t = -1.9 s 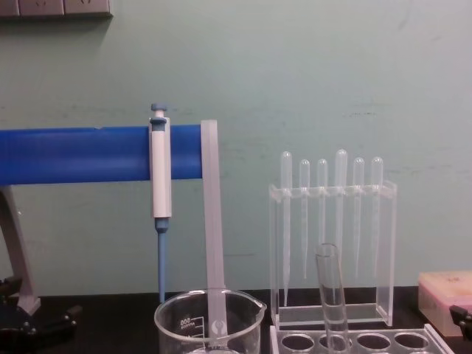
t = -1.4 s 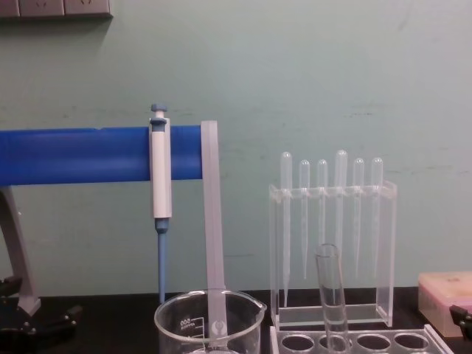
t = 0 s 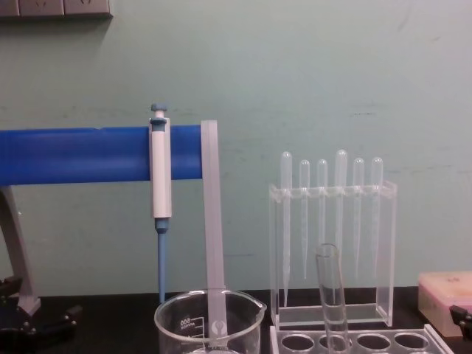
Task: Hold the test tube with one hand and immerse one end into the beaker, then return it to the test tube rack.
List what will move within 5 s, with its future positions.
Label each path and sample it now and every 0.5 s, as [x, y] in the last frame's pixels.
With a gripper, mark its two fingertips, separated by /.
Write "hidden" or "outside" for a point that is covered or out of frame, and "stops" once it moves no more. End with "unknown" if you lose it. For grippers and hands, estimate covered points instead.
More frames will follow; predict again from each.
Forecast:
robot's right gripper: [459, 314]/outside [459, 314]/outside [459, 314]/outside [454, 295]/outside [444, 299]/outside [412, 344]/[440, 283] [353, 346]/[377, 286] [318, 329]/[345, 274] [310, 328]/[337, 273] [314, 317]/[332, 279] [323, 303]/[330, 289]

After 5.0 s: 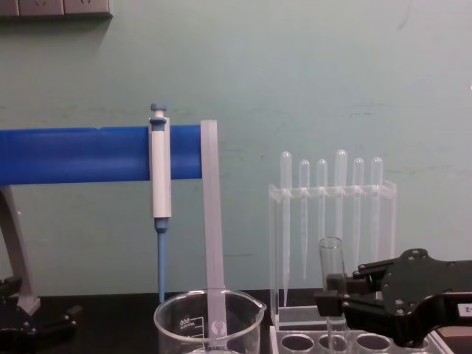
glass test tube: [336, 325] [345, 305] [334, 247] [298, 190] [241, 171] [219, 204] [219, 241] [219, 272] [219, 285] [220, 300] [221, 300]
robot's right gripper: [323, 303]/[330, 289] [332, 281]/[339, 269] [329, 217]/[336, 208] [295, 144]/[303, 137] [216, 125]/[225, 120] [208, 168]/[217, 161] [207, 213]/[216, 204] [206, 242]/[215, 232] [206, 256]/[215, 247] [208, 275]/[216, 265] [208, 274]/[217, 264]

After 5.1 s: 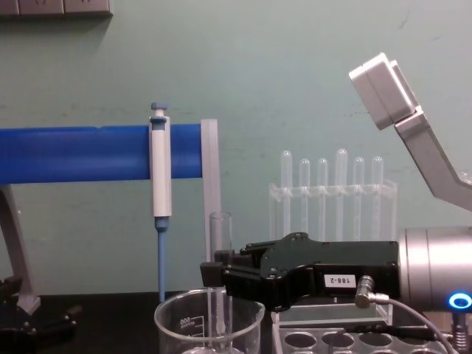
glass test tube: [221, 300] [221, 300] [221, 300] [221, 300] [221, 300] [221, 300] [221, 300] [221, 300] [221, 300] [220, 296] [215, 274]
robot's right gripper: [209, 273]/[217, 264] [209, 273]/[217, 263] [209, 273]/[217, 263] [209, 273]/[217, 263] [209, 273]/[217, 263] [209, 273]/[217, 263] [209, 273]/[217, 263] [209, 273]/[217, 263] [209, 273]/[217, 263] [209, 271]/[217, 261] [201, 248]/[209, 239]

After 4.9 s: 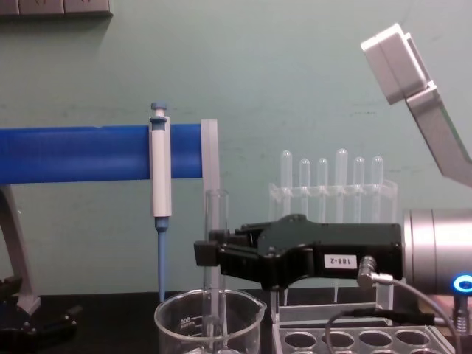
glass test tube: [215, 281] [217, 244] [261, 225] [306, 205] [350, 209] [363, 239] [361, 253] [357, 262] [351, 270] [354, 292] [356, 309]
robot's right gripper: [203, 254]/[212, 245] [204, 209]/[213, 201] [220, 145]/[228, 139] [270, 122]/[277, 116] [339, 168]/[345, 160] [355, 203]/[361, 194] [356, 220]/[362, 211] [350, 224]/[357, 214] [340, 233]/[346, 223] [344, 256]/[351, 246] [347, 280]/[354, 270]

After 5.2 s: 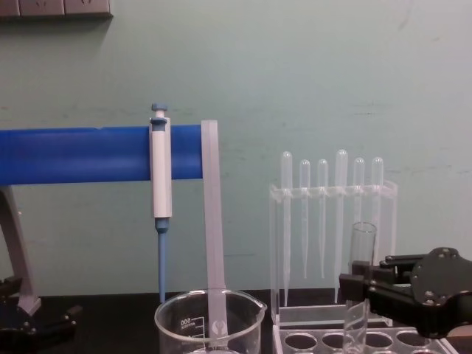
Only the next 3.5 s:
glass test tube: [356, 316] [354, 324] [352, 332] stops
robot's right gripper: [347, 285]/[354, 275] [345, 290]/[351, 279] [337, 297]/[353, 271] [327, 286]/[355, 240] [343, 196]/[379, 155] [430, 235]/outside [440, 265]/outside [439, 264]/outside

